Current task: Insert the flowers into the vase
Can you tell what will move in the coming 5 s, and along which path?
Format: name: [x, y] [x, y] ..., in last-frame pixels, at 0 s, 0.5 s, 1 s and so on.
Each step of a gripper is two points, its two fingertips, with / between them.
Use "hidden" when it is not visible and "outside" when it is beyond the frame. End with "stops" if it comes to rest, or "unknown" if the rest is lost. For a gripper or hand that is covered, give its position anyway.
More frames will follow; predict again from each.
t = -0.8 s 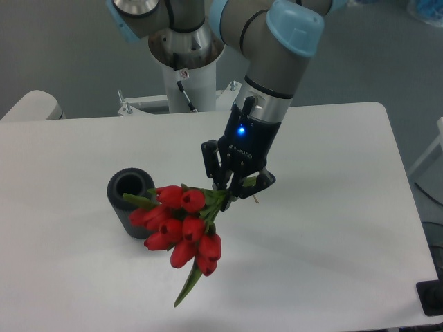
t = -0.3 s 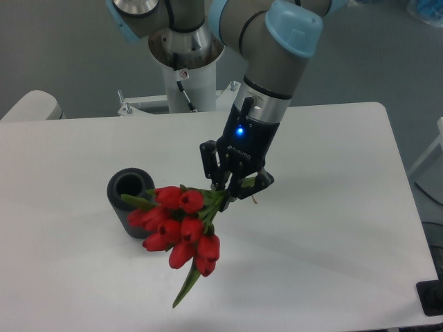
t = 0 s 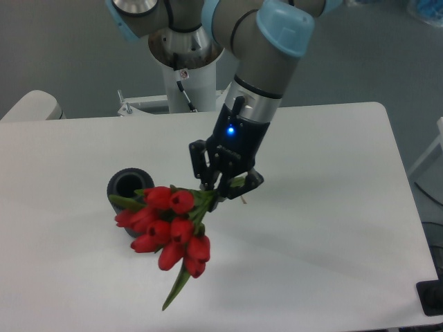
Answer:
red tulip bouquet: [173, 228] [92, 207] [48, 179] [50, 155] [57, 148] [59, 158] [63, 168] [69, 178] [77, 184] [84, 187] [93, 189]
gripper: [211, 208]/[203, 204] [148, 204]/[140, 198] [78, 191]/[72, 183] [92, 171]/[86, 163] [91, 170]/[85, 162] [91, 174]/[86, 167] [95, 184]/[90, 176] [100, 189]/[96, 182] [103, 191]/[98, 184] [108, 193]/[103, 186] [114, 195]/[108, 186]

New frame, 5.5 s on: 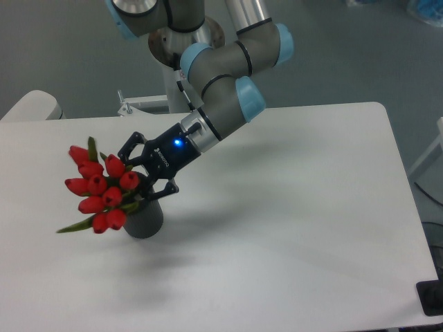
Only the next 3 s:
red tulip bouquet: [105, 190] [107, 185] [108, 181] stops
gripper: [124, 201]/[111, 180] [140, 205]/[116, 169] [166, 201]/[138, 168] [200, 197]/[169, 168] [261, 183]/[225, 164] [317, 162]/[280, 144] [361, 138]/[325, 119]

